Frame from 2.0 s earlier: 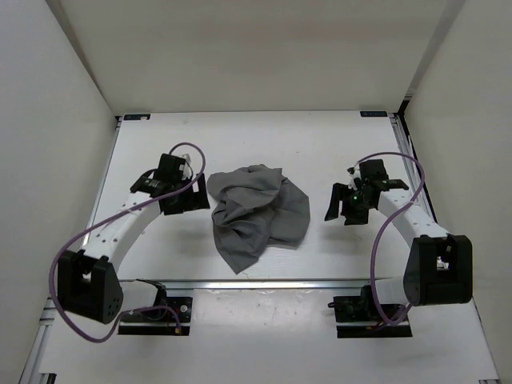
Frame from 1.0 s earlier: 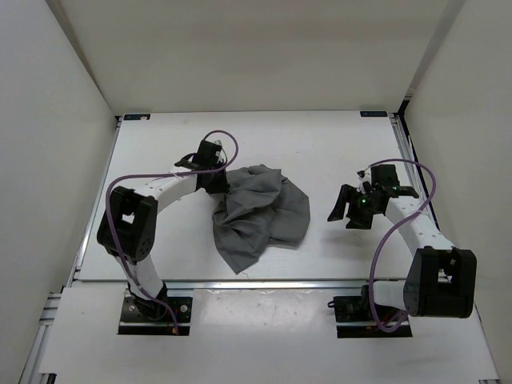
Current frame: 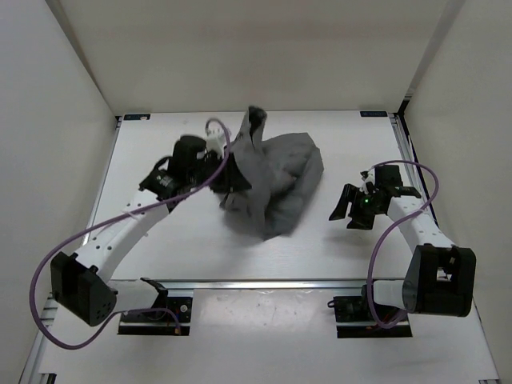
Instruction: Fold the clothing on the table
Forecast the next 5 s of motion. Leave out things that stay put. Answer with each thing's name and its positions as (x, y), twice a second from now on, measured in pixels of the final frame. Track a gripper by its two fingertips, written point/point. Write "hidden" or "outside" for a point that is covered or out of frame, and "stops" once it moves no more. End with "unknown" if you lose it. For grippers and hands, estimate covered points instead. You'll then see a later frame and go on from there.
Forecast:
grey pleated skirt: (274, 178) (267, 195) (267, 196) (266, 197) (266, 198) (266, 198) (266, 198) (266, 198) (266, 198) (271, 196) (283, 191)
robot's left gripper: (246, 183)/(251, 184) (216, 180)/(226, 178) (241, 195)/(251, 194) (257, 201)/(261, 201) (271, 197)/(271, 197) (257, 175)/(265, 176) (251, 176)/(260, 176) (247, 182)/(258, 182) (249, 184)/(261, 183) (261, 186)/(261, 186) (253, 132)/(253, 132)
robot's right gripper: (330, 218)/(347, 226) (307, 199)/(322, 203) (280, 172)/(293, 175) (273, 181)/(284, 183) (285, 203)/(294, 208) (279, 190)/(287, 195) (273, 193)/(273, 193) (273, 199)/(273, 199) (279, 201)/(280, 201) (284, 202)/(285, 203) (287, 203)/(288, 203)

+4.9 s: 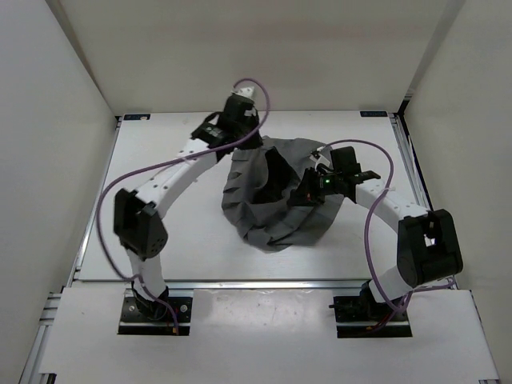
grey pleated skirt: (282, 191) (285, 192) (286, 192) (286, 192) (286, 192) (286, 191) (277, 190) (246, 190) (273, 184) (309, 178) (342, 178)
robot's left gripper: (261, 141)/(261, 141) (212, 115)/(212, 115) (225, 165)/(242, 165) (232, 182)/(247, 181) (241, 180)/(248, 180) (249, 186)/(249, 186) (296, 114)/(296, 114) (194, 123)/(194, 123) (216, 176)/(216, 176) (290, 105)/(290, 105) (224, 185)/(224, 185)
robot's right gripper: (287, 202)/(288, 203) (282, 204)/(287, 206) (282, 203)/(287, 206) (285, 203)/(290, 206) (286, 203)/(291, 206) (289, 202)/(294, 205) (296, 203)/(301, 205) (308, 208)/(313, 211) (302, 212)/(308, 216) (316, 218)/(322, 223) (315, 223)/(321, 228)

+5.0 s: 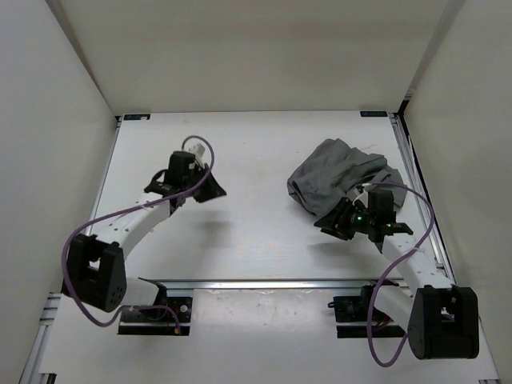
grey pleated skirt: (342, 178) (340, 183) (341, 184) (342, 184) (342, 182) (317, 175) (267, 162) (264, 205) (274, 214) stops
robot's left gripper: (225, 192)/(225, 191) (257, 177)/(267, 175) (241, 183)/(250, 180) (238, 187)/(245, 185) (237, 201)/(237, 201) (233, 214)/(233, 214) (230, 215)/(230, 215) (230, 222)/(230, 222) (230, 221)/(230, 221) (231, 227)/(231, 227) (227, 231)/(227, 231)
robot's right gripper: (316, 223)/(322, 228) (324, 180)/(334, 186) (312, 196)/(324, 200) (319, 207)/(319, 207) (360, 195)/(360, 195) (304, 183)/(304, 183) (331, 122)/(331, 122) (331, 232)/(331, 232) (348, 225)/(361, 229) (313, 228)/(333, 227) (277, 223)/(293, 216)

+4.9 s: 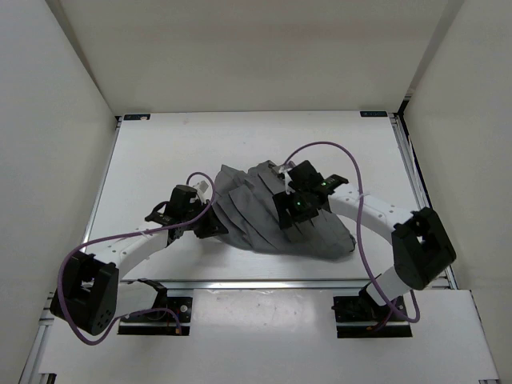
grey pleated skirt: (276, 214) (276, 214) (261, 179) (277, 172) (277, 171) (274, 172) (272, 176) (272, 183) (273, 186) (270, 186) (279, 181)
robot's left gripper: (227, 231)/(227, 231) (222, 229)/(222, 229) (221, 230)/(221, 230) (219, 229)/(221, 228) (227, 225)/(237, 221) (224, 221)/(233, 217) (224, 222)/(233, 218) (225, 221)/(234, 217) (243, 221)/(251, 219) (234, 229)/(242, 226) (229, 227)/(237, 225)
robot's right gripper: (281, 227)/(297, 220) (276, 216)/(279, 214) (282, 151)/(282, 151) (319, 173)/(330, 173) (285, 172)/(307, 167) (280, 200)/(280, 200) (291, 169)/(292, 169) (272, 194)/(286, 193) (263, 183)/(278, 180) (261, 185)/(268, 184) (268, 174)/(268, 174)

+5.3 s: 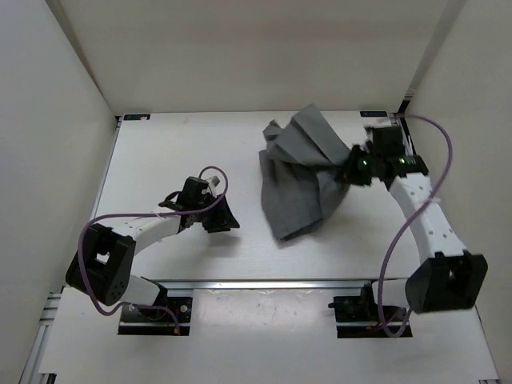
grey pleated skirt: (302, 172) (315, 189) (320, 194) (320, 194) (322, 194) (321, 186) (288, 131) (300, 173) (299, 174) (312, 178) (318, 189)
robot's left gripper: (231, 228)/(239, 225) (241, 228)/(249, 226) (235, 229)/(244, 226) (233, 228)/(241, 226) (230, 229)/(238, 226) (224, 239)/(232, 236) (227, 238)/(235, 236) (231, 239)/(239, 235) (231, 211)/(238, 207) (226, 221)/(233, 217) (219, 221)/(226, 216)
robot's right gripper: (335, 178)/(339, 180) (323, 201)/(341, 209) (361, 197)/(378, 209) (357, 204)/(368, 212) (383, 183)/(383, 183) (319, 176)/(319, 176) (353, 127)/(353, 127) (329, 240)/(329, 240) (331, 205)/(331, 205) (372, 212)/(372, 212) (295, 163)/(295, 163)

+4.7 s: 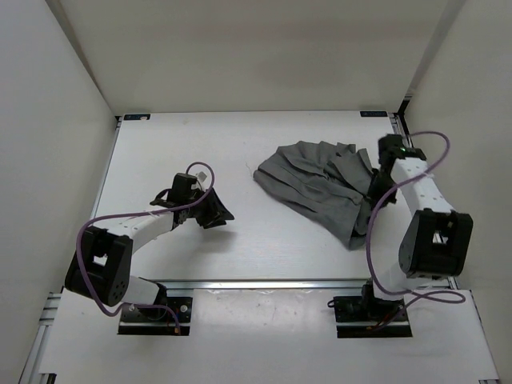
grey pleated skirt: (323, 185) (315, 191) (308, 197) (300, 204) (300, 206) (300, 207) (300, 208) (300, 209) (295, 190) (290, 174) (285, 191)
robot's left gripper: (226, 222)/(233, 217) (217, 221)/(224, 216) (223, 227)/(231, 223) (229, 229)/(236, 224) (237, 220)/(249, 215) (238, 225)/(251, 220) (231, 247)/(245, 244) (239, 247)/(240, 247) (234, 236)/(235, 236) (243, 130)/(244, 129) (224, 176)/(224, 176)
robot's right gripper: (373, 209)/(373, 209) (285, 146)/(285, 146) (308, 187)/(308, 187) (323, 241)/(323, 241) (324, 248)/(324, 248) (325, 248)/(325, 248) (330, 244)/(330, 244) (332, 242)/(332, 242) (335, 230)/(335, 230) (341, 133)/(341, 133) (351, 170)/(351, 170)

